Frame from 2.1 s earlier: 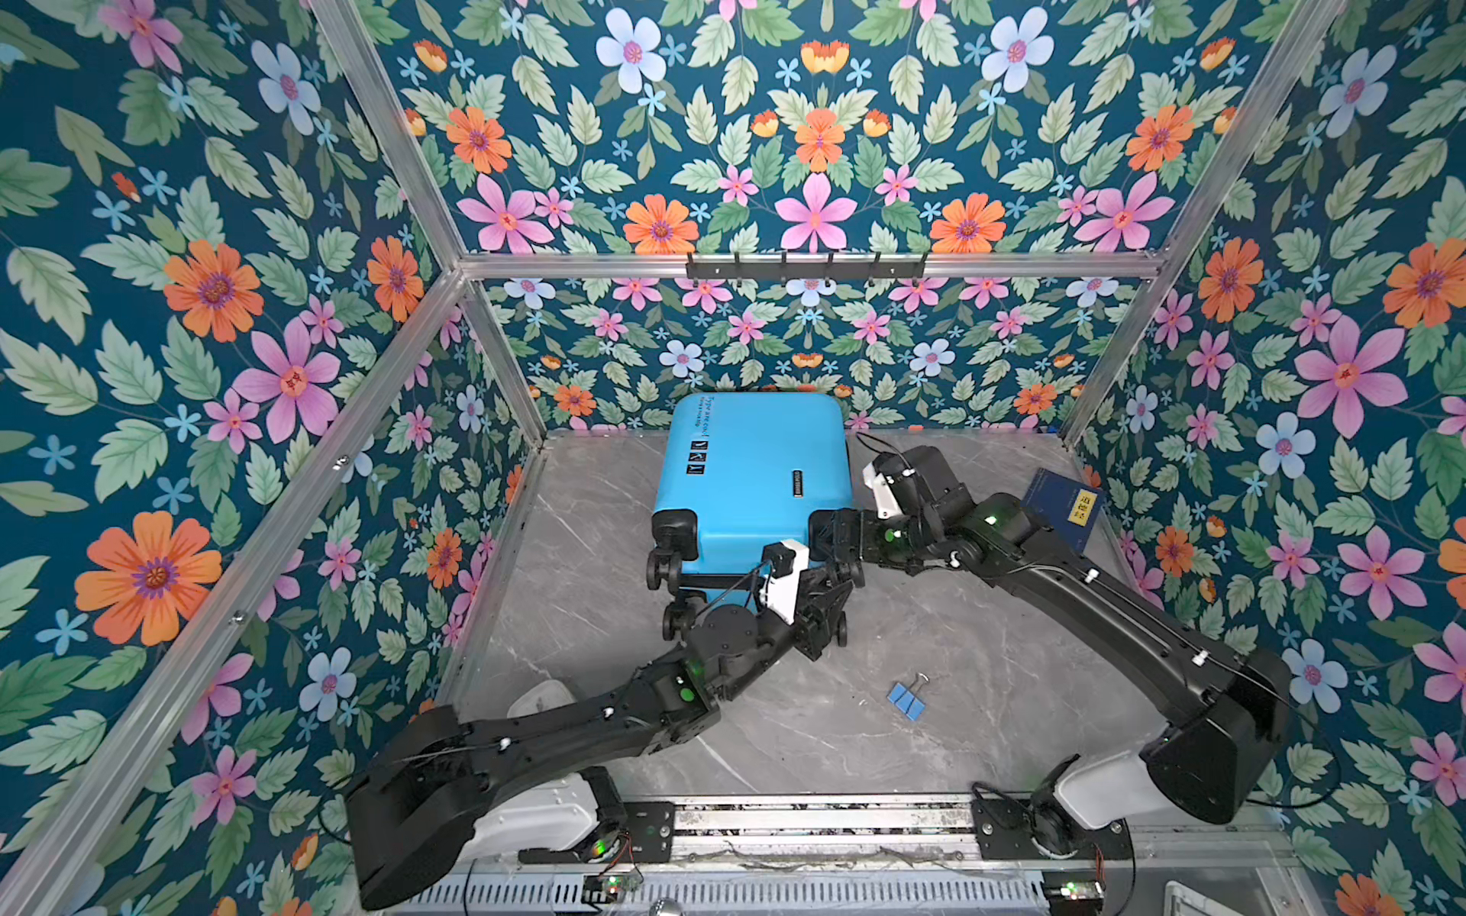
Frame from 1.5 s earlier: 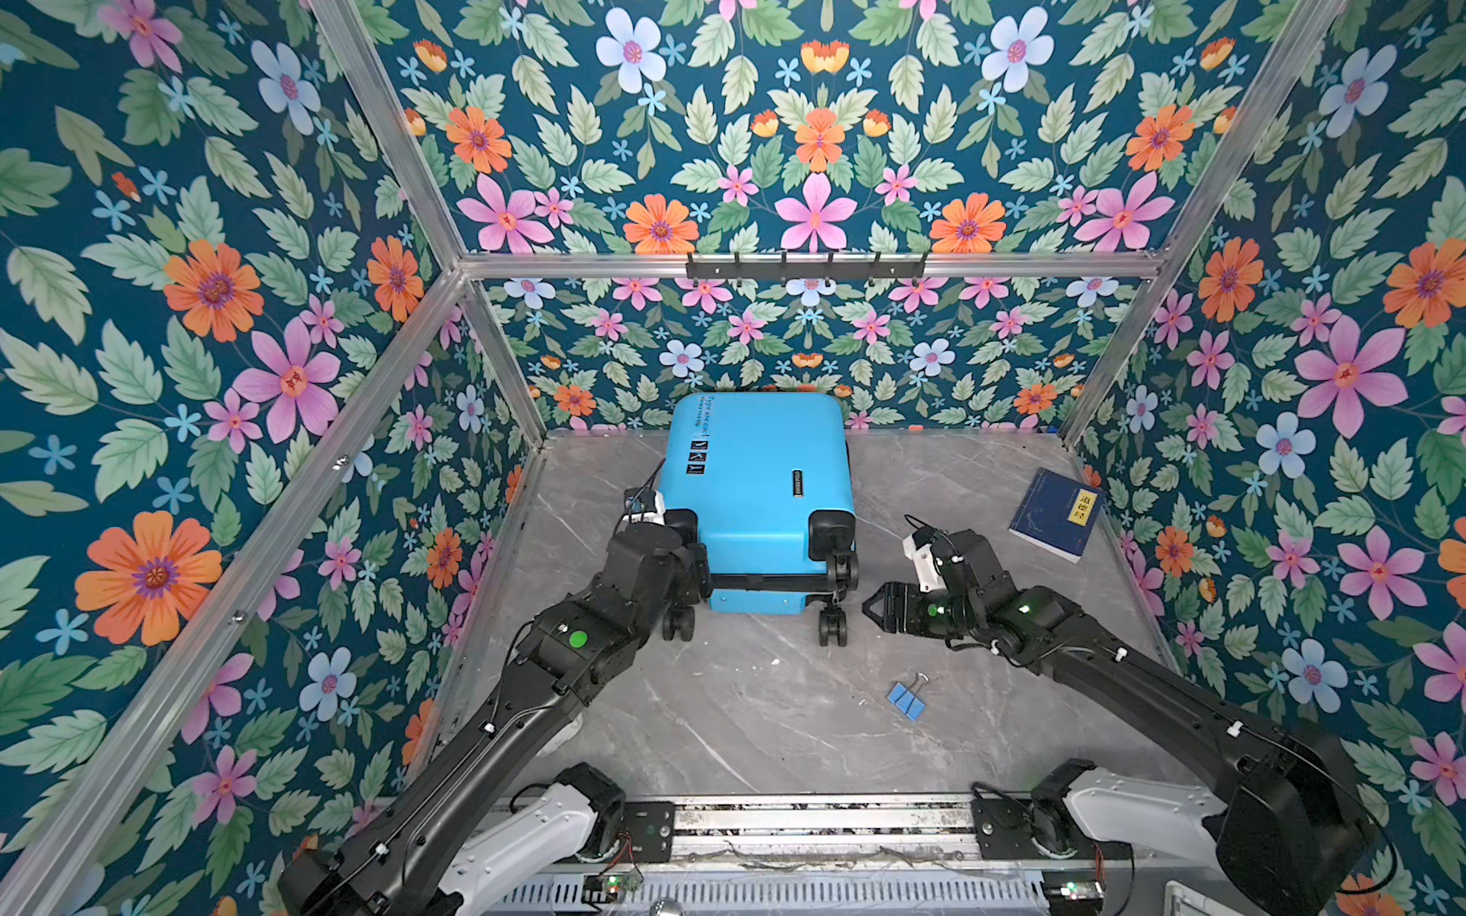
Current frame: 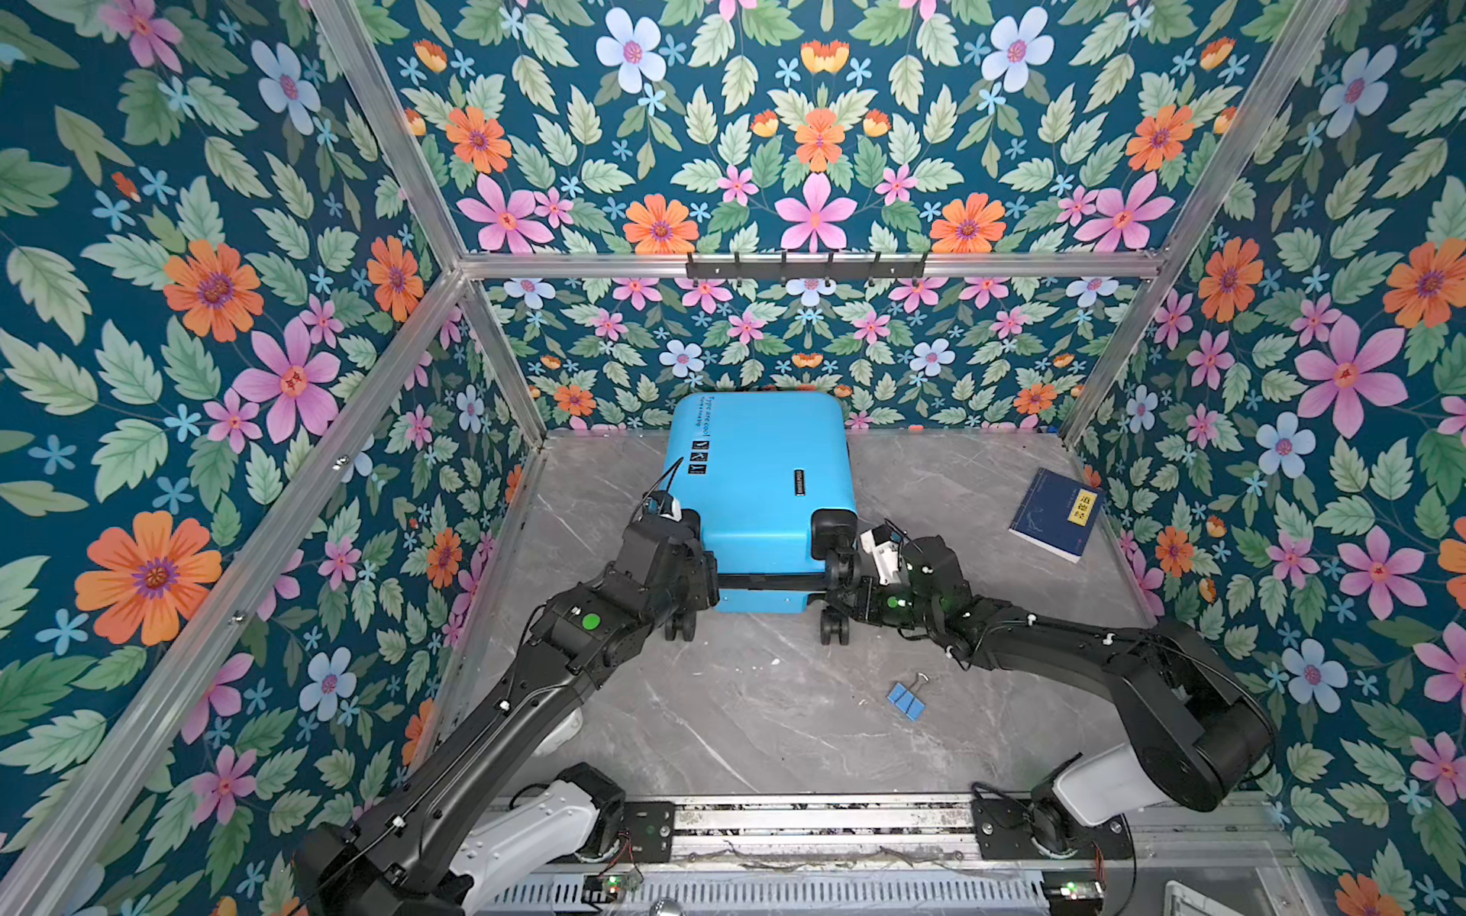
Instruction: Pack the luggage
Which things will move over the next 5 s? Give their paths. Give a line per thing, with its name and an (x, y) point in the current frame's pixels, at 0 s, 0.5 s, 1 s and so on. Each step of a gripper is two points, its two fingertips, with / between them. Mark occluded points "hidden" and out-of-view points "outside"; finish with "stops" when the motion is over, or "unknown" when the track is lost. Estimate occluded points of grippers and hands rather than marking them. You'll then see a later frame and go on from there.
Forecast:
robot's left gripper: (674, 568)/(716, 565) (705, 561)/(745, 561) (725, 561)/(764, 561) (777, 573)/(817, 575) (815, 570)/(875, 582) (831, 558)/(882, 571) (835, 566)/(869, 574) (839, 572)/(859, 577) (832, 573)/(855, 579) (821, 580)/(844, 586) (810, 586)/(833, 592)
robot's right gripper: (827, 595)/(832, 597) (827, 593)/(832, 594) (831, 592)/(833, 592) (826, 590)/(827, 591) (830, 590)/(830, 591) (830, 591)/(830, 591) (832, 592)/(832, 593) (835, 591)/(836, 591) (849, 589)/(850, 589) (858, 584)/(859, 584) (858, 572)/(859, 573)

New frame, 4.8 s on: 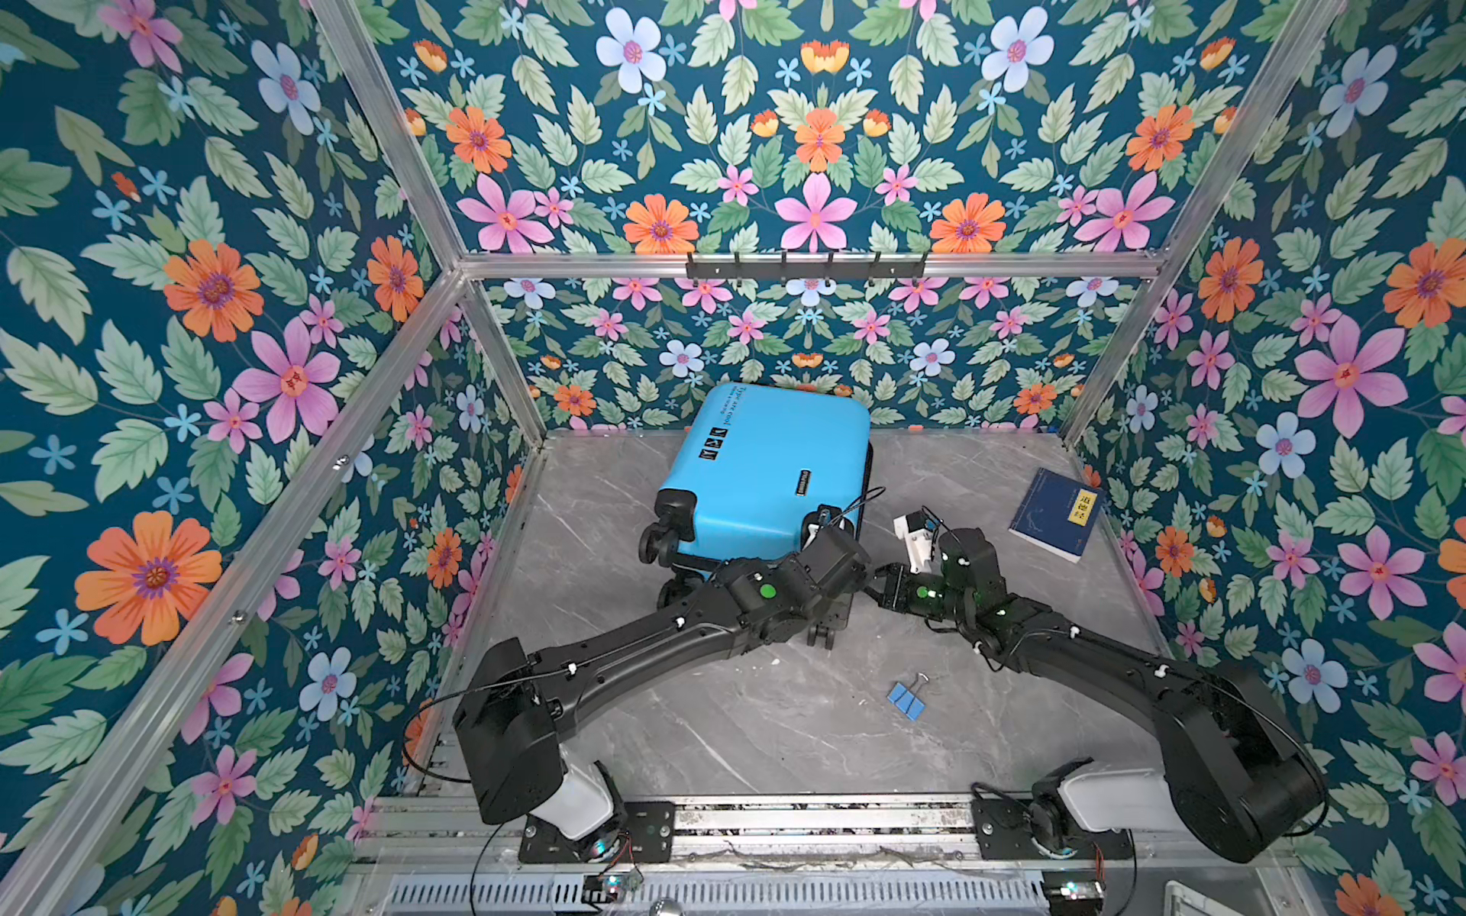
blue wheeled suitcase: (761, 499) (758, 502) (749, 503) (719, 511) (703, 517) stops
robot's left gripper: (815, 583)/(838, 590) (809, 586)/(832, 592) (790, 593)/(813, 599) (741, 620)/(765, 624) (714, 624)/(757, 626) (715, 618)/(764, 618) (734, 613)/(765, 614) stops
robot's right gripper: (858, 578)/(859, 579) (856, 564)/(857, 564) (859, 571)/(890, 581) (876, 513)/(904, 527) (848, 503)/(867, 518) (853, 521)/(872, 535) (858, 531)/(876, 545) (854, 535)/(879, 547) (810, 608)/(833, 597) (787, 606)/(797, 595) (778, 607)/(786, 597)

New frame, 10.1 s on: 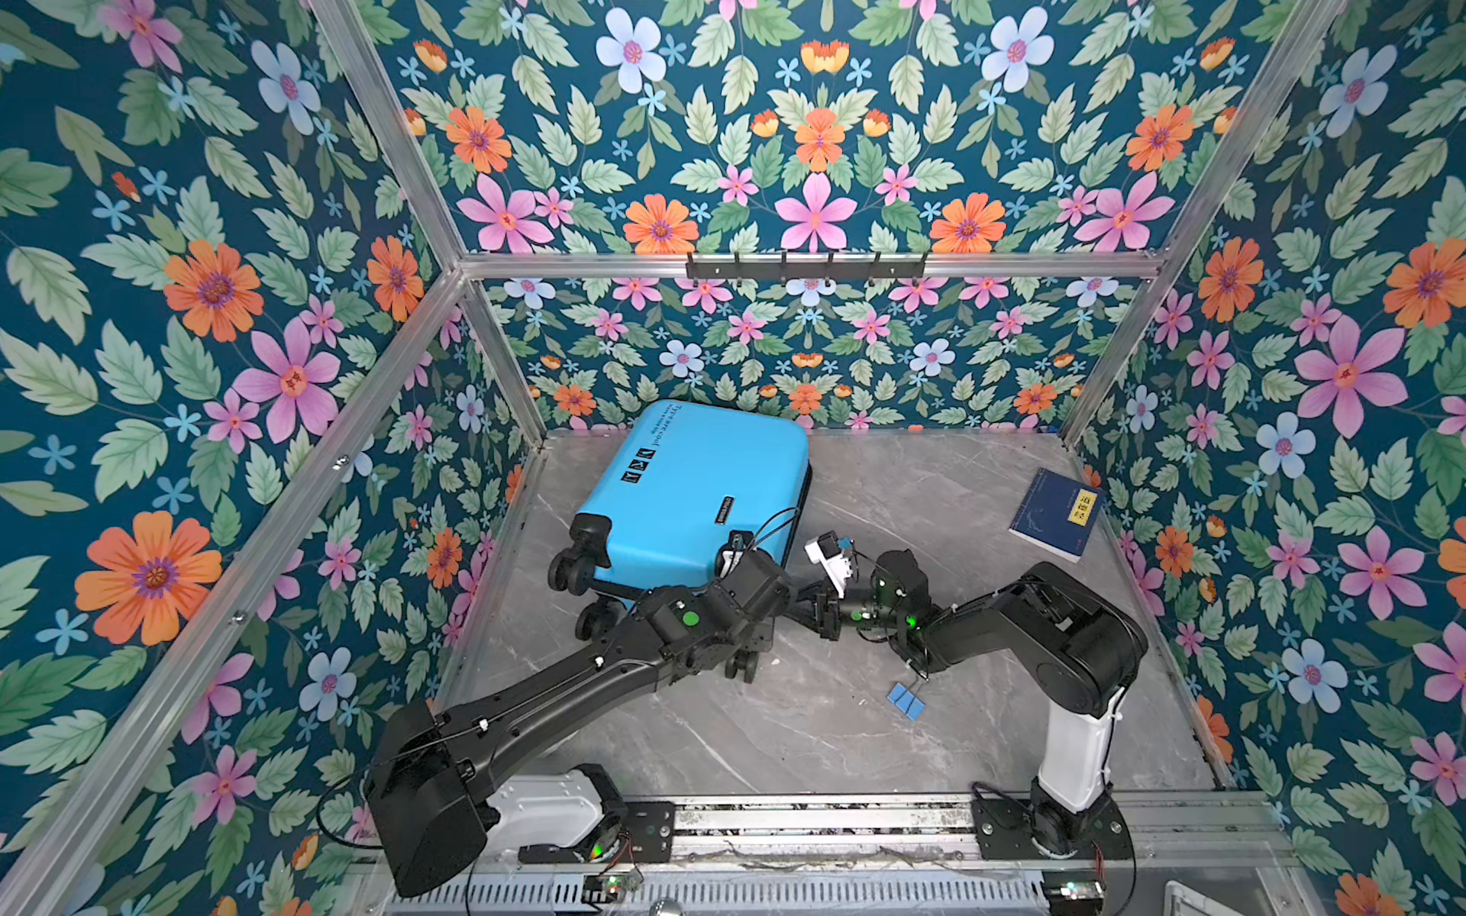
blue wheeled suitcase: (692, 518) (692, 518) (687, 518) (689, 520) (696, 521) (710, 522) (733, 524) stops
robot's left gripper: (738, 613)/(762, 616) (738, 612)/(762, 615) (736, 612)/(761, 615) (741, 615)/(765, 618) (745, 619)/(770, 622) (758, 622)/(782, 626) (772, 627)/(796, 633) (781, 630)/(804, 637) (780, 634)/(804, 641) (771, 635)/(795, 642) (767, 635)/(790, 642)
robot's right gripper: (776, 605)/(777, 602) (775, 602)/(776, 602) (775, 597)/(775, 597) (785, 579)/(786, 579) (794, 565)/(795, 565) (814, 548)/(815, 548) (843, 535)/(844, 535) (870, 515)/(872, 515) (882, 504)/(883, 504) (870, 539)/(882, 542) (849, 547)/(868, 542)

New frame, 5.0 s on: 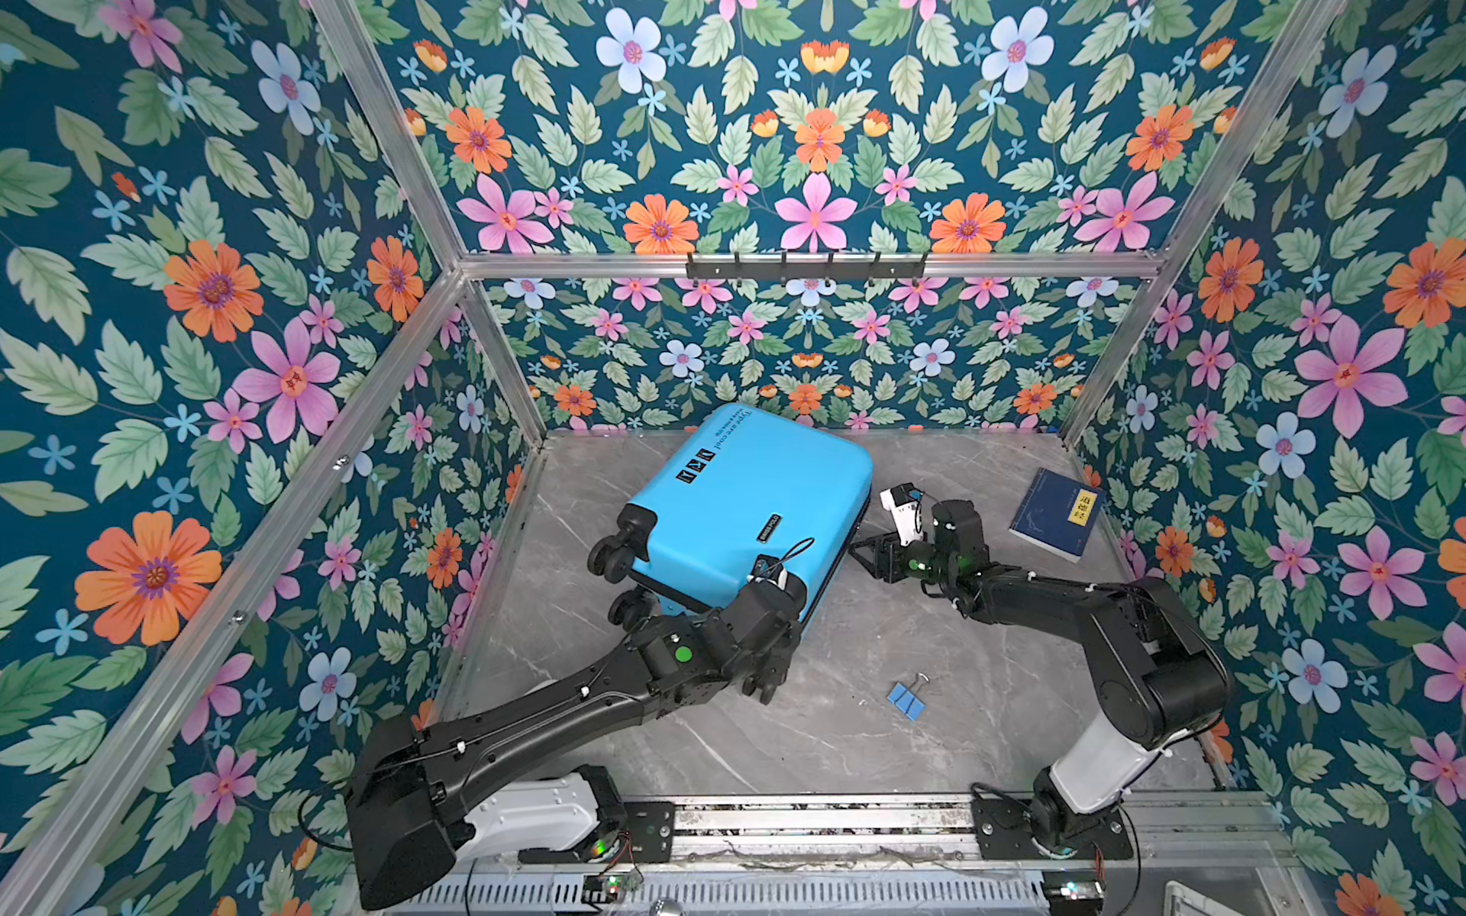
blue wheeled suitcase: (740, 529) (738, 530) (735, 531) (735, 531) (735, 531) (727, 533) (714, 536) stops
robot's left gripper: (767, 635)/(790, 642) (762, 637)/(786, 644) (762, 637)/(786, 644) (763, 636)/(787, 644) (763, 636)/(787, 644) (758, 637)/(781, 644) (734, 638)/(758, 645) (718, 597)/(760, 602) (582, 484)/(627, 469) (585, 469)/(616, 456) (650, 443)/(675, 434)
robot's right gripper: (849, 547)/(868, 542) (850, 535)/(863, 531) (850, 534)/(861, 531) (853, 531)/(858, 530) (853, 532)/(861, 530) (870, 544)/(882, 542) (861, 533)/(878, 526) (854, 537)/(870, 532) (827, 564)/(842, 559) (831, 599)/(848, 592) (853, 620)/(870, 613)

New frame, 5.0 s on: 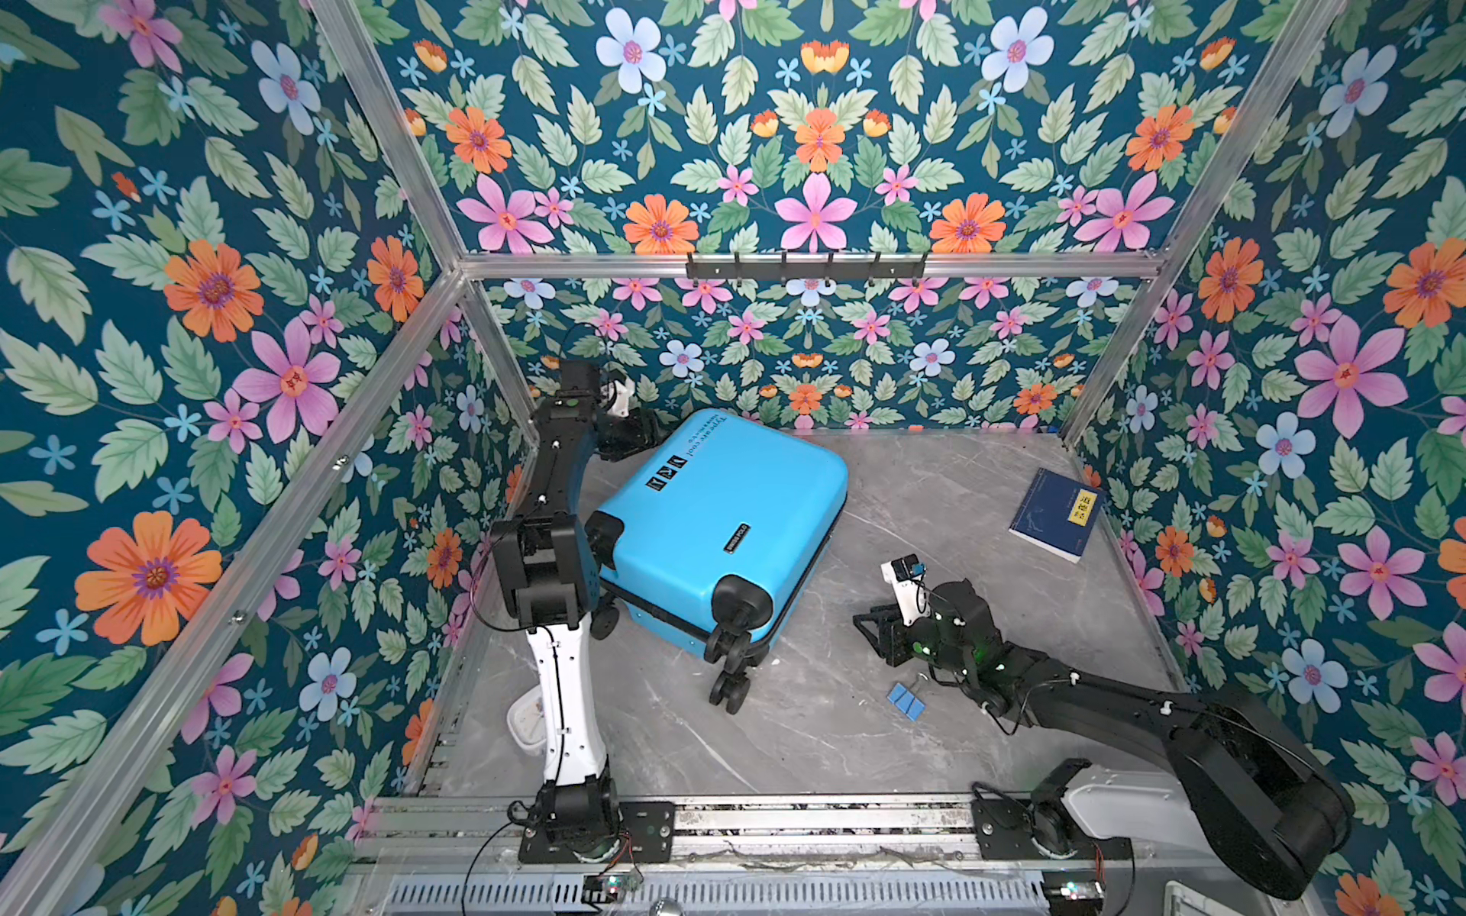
blue wheeled suitcase: (712, 540) (754, 556) (738, 547) (724, 522) (710, 497) (708, 492) (708, 492) (708, 492) (736, 491) (773, 493) (781, 495)
robot's left gripper: (650, 443)/(675, 434) (718, 443)/(739, 433) (735, 414)/(759, 402) (666, 387)/(710, 377) (613, 516)/(666, 501) (589, 531)/(643, 509) (607, 512)/(657, 492) (622, 496)/(669, 478) (647, 483)/(691, 472) (692, 494)/(739, 490) (695, 501)/(746, 505)
robot's right gripper: (853, 620)/(870, 613) (814, 636)/(830, 625) (772, 633)/(788, 622) (736, 605)/(754, 595) (727, 565)/(748, 557) (801, 498)/(838, 491) (871, 453)/(891, 470) (836, 430)/(847, 449) (846, 453)/(858, 468) (886, 471)/(902, 485) (898, 474)/(917, 488)

